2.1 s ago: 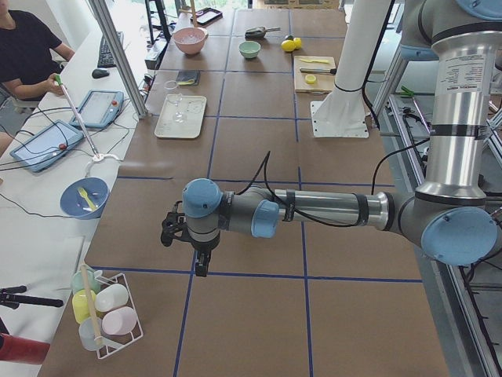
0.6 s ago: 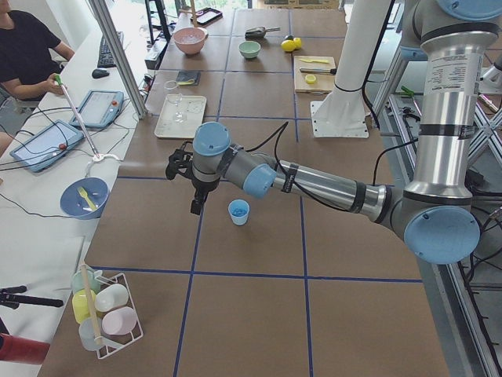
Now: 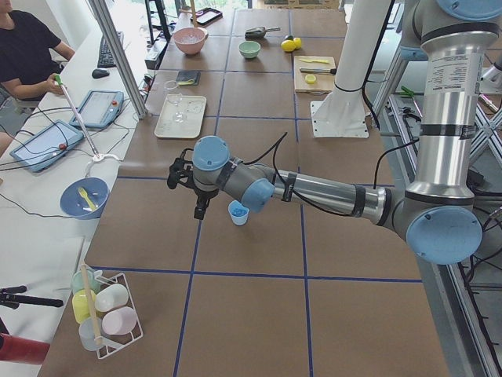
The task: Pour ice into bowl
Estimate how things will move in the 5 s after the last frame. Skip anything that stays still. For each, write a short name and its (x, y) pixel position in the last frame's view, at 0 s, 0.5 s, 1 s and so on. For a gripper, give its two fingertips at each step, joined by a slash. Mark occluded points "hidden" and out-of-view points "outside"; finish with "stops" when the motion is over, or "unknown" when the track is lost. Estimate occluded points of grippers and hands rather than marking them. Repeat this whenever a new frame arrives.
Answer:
green bowl: (249, 50) (249, 50) (249, 50) (249, 50) (249, 50) (249, 50) (249, 50) (249, 50) (249, 50) (245, 53) (238, 58)
robot's left gripper: (202, 214)/(210, 189) (212, 216)/(219, 192) (231, 208)/(237, 185) (241, 208)/(246, 187) (243, 211)/(247, 190) (243, 209)/(246, 188) (242, 209)/(246, 189) (242, 208)/(246, 188) (244, 207)/(248, 188) (248, 214)/(251, 195) (248, 222)/(250, 203)
robot's right gripper: (248, 2)/outside (249, 2)/outside (249, 2)/outside (249, 4)/(251, 1) (249, 18)/(251, 14) (249, 37)/(251, 33) (252, 47)/(254, 41) (253, 48)/(254, 46) (254, 48)/(254, 47) (246, 48)/(246, 48) (244, 57)/(244, 57)

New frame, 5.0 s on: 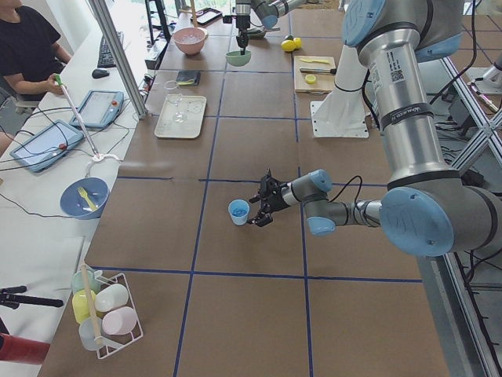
light blue cup: (238, 212) (238, 212) (238, 212) (238, 210) (234, 199) (231, 188) (230, 176) (231, 164) (231, 156) (237, 147) (244, 138)
green bowl: (238, 58) (245, 77) (250, 94) (252, 105) (252, 117) (251, 129) (251, 135) stops
robot's left gripper: (248, 222)/(250, 203) (241, 220)/(243, 201) (237, 224)/(239, 206) (234, 226)/(236, 209) (230, 213)/(232, 200) (225, 195)/(229, 182) (225, 185)/(229, 172) (228, 170)/(233, 159) (225, 163)/(230, 153) (235, 152)/(239, 145) (237, 139)/(241, 137)
robot's right gripper: (244, 57)/(244, 57) (248, 76)/(249, 76) (256, 90)/(256, 90) (258, 101)/(258, 101) (261, 108)/(262, 107) (258, 120)/(258, 120) (251, 124)/(254, 120) (245, 94)/(251, 90) (249, 79)/(252, 74) (252, 75)/(254, 70) (252, 74)/(255, 69)

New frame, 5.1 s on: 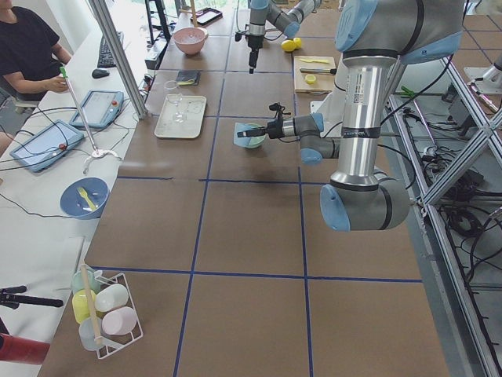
robot's left gripper: (238, 135)/(241, 135) (237, 128)/(240, 133) (236, 125)/(239, 135) (236, 121)/(238, 134) (236, 120)/(237, 134) (236, 120)/(237, 134) (236, 118)/(238, 132) (236, 116)/(239, 130) (239, 116)/(243, 129) (238, 124)/(245, 134) (236, 133)/(244, 137)
robot's right gripper: (252, 74)/(255, 69) (252, 74)/(255, 69) (252, 74)/(255, 69) (252, 74)/(254, 69) (252, 75)/(254, 70) (251, 74)/(254, 70) (251, 74)/(254, 70) (251, 74)/(254, 70) (252, 75)/(255, 70) (253, 77)/(256, 73) (255, 85)/(259, 81)

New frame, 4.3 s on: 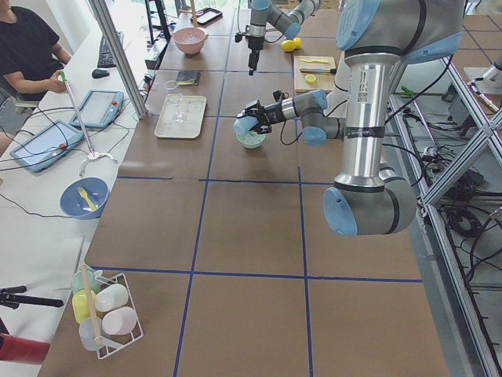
light blue cup: (246, 125) (243, 131) (240, 137) (239, 143) (231, 155) (223, 167) (223, 180) (223, 192) (223, 204) (227, 207) (231, 209)
green bowl: (251, 135) (251, 135) (251, 135) (251, 135) (251, 135) (251, 135) (250, 134) (249, 133) (249, 132) (246, 119) (243, 104)
robot's left gripper: (238, 119)/(244, 131) (237, 130)/(246, 136) (233, 138)/(241, 138) (234, 147)/(240, 142) (224, 162)/(228, 155) (219, 174)/(222, 165) (223, 190)/(226, 178) (224, 204)/(225, 190) (220, 215)/(220, 200) (221, 222)/(220, 207) (228, 220)/(227, 206)
robot's right gripper: (252, 76)/(255, 72) (254, 81)/(257, 77) (257, 91)/(260, 86) (259, 94)/(262, 89) (258, 102)/(261, 97) (250, 119)/(255, 112) (251, 130)/(255, 121) (254, 132)/(256, 127) (252, 127)/(253, 127) (247, 115)/(248, 115) (246, 95)/(247, 95)

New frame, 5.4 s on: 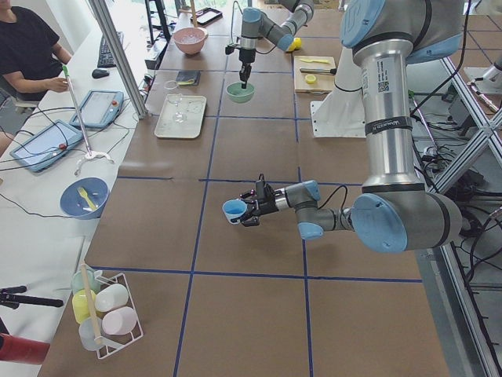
green bowl: (240, 93) (242, 89) (245, 85) (247, 82) (250, 76) (252, 61) (254, 51) stops
robot's left gripper: (231, 220)/(230, 206) (232, 221)/(232, 207) (234, 224)/(234, 204) (234, 221)/(234, 202) (232, 209)/(233, 190) (218, 194)/(222, 176) (202, 189)/(209, 173) (197, 190)/(206, 175) (198, 198)/(209, 183) (192, 216)/(205, 201) (201, 234)/(214, 213)
robot's right gripper: (245, 89)/(245, 89) (245, 86)/(245, 86) (245, 84)/(246, 84) (250, 78)/(251, 78) (252, 73)/(253, 72) (254, 56)/(254, 56) (256, 44)/(256, 44) (257, 46)/(257, 46) (254, 42)/(255, 38) (253, 26)/(251, 17) (255, 9)/(253, 2)

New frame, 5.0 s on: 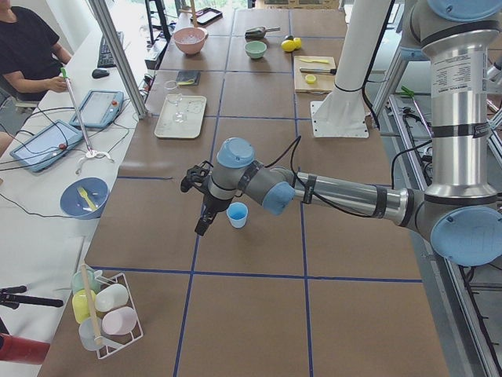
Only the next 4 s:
robot's left gripper: (201, 234)/(214, 213) (223, 251)/(231, 225) (224, 260)/(231, 232) (219, 276)/(228, 247) (216, 276)/(224, 247) (221, 285)/(227, 255) (222, 281)/(227, 252) stops

